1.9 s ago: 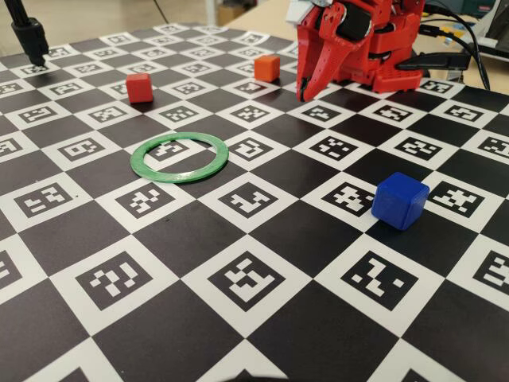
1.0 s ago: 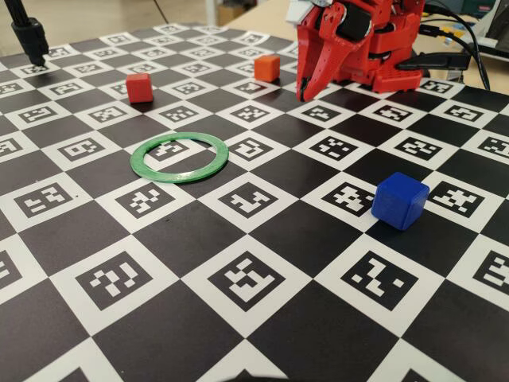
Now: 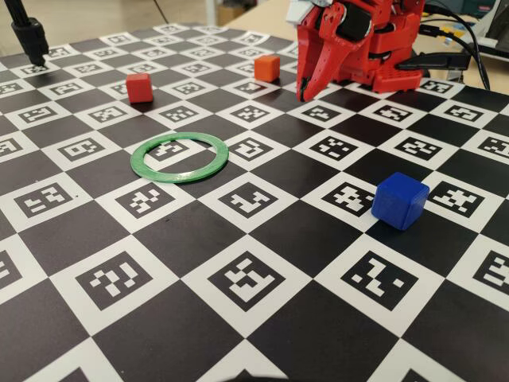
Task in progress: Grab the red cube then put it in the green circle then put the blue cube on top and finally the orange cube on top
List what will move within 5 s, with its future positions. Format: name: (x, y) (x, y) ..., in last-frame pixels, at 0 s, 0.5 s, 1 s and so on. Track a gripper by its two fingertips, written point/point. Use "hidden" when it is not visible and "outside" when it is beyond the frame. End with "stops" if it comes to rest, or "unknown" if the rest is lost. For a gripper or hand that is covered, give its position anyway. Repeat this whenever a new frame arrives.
red robot gripper: (306, 101)/(300, 100) (306, 101)/(300, 100) (305, 97)/(299, 96) (299, 81)/(293, 81) (288, 47)/(284, 46) outside outside outside (77, 24)/(150, 37) (89, 50)/(160, 59) (94, 72)/(163, 79)

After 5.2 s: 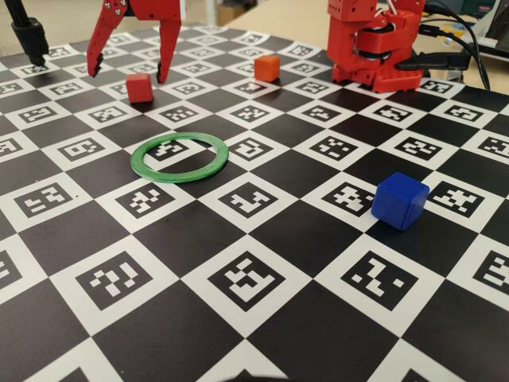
red cube: (139, 88) (139, 88) (139, 88) (143, 88) (149, 87) (159, 69) (169, 30) (173, 20) (168, 55) (169, 104) (174, 132)
red robot gripper: (93, 76)/(161, 83) (98, 92)/(163, 95) (110, 95)/(161, 95) (128, 97)/(161, 95) (133, 96)/(165, 94) (142, 80)/(175, 76) (150, 42)/(186, 37) (152, 34)/(191, 28) (146, 71)/(186, 63) (148, 122)/(188, 110) (154, 151)/(192, 137)

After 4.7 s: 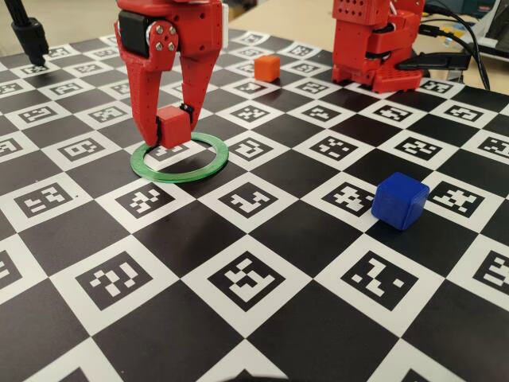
red cube: (172, 127) (175, 136) (178, 143) stops
red robot gripper: (152, 146)/(190, 132) (155, 154)/(193, 140) (153, 161)/(196, 146) (128, 162)/(199, 145) (115, 139)/(199, 126) (120, 77)/(212, 76) outside outside (393, 41)/(463, 55) (393, 134)/(461, 119) (363, 196)/(427, 164)

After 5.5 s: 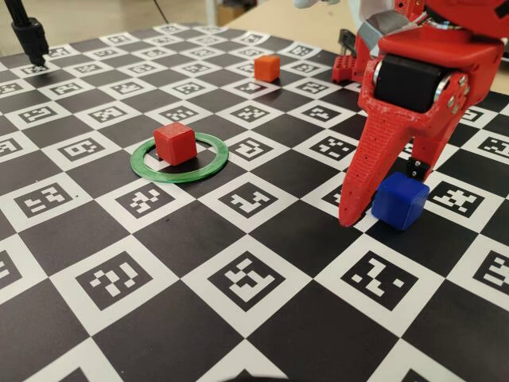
blue cube: (400, 201) (400, 201) (402, 203) (394, 190) (352, 138) (274, 76) (187, 35) (169, 58) (167, 89) (171, 103) (175, 112)
red robot gripper: (348, 226)/(414, 188) (351, 233)/(412, 196) (370, 231)/(412, 199) (373, 215)/(403, 185) (330, 162)/(363, 134) (250, 98)/(289, 78) (160, 52)/(207, 42) (143, 74)/(189, 65) (144, 105)/(186, 95) (148, 119)/(189, 108) (153, 128)/(193, 116)

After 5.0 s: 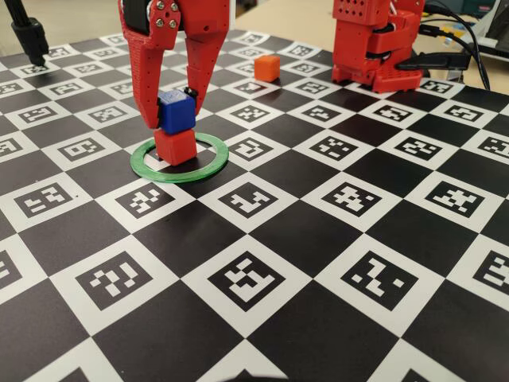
red robot gripper: (153, 128)/(193, 116) (151, 129)/(192, 116) (128, 131)/(196, 117) (138, 78)/(205, 71) (152, 30)/(215, 28) (183, 23)/(237, 19) (216, 32)/(263, 26) (236, 43)/(279, 36) (248, 54)/(289, 48) stops

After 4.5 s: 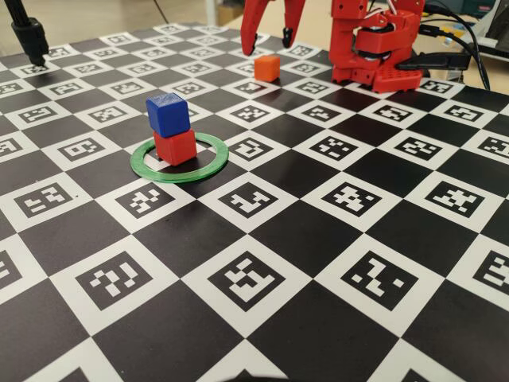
orange cube: (267, 68) (267, 68) (267, 68) (267, 68) (267, 68) (267, 68) (268, 68) (273, 64) (244, 24) (227, 0) hidden
red robot gripper: (248, 55)/(287, 49) (251, 56)/(285, 48) (251, 59)/(281, 51) (250, 63)/(276, 54) (250, 67)/(271, 57) (254, 77)/(276, 66) (260, 79)/(275, 69) (265, 76)/(278, 66) (236, 30)/(253, 25) (218, 2)/(237, 0) outside

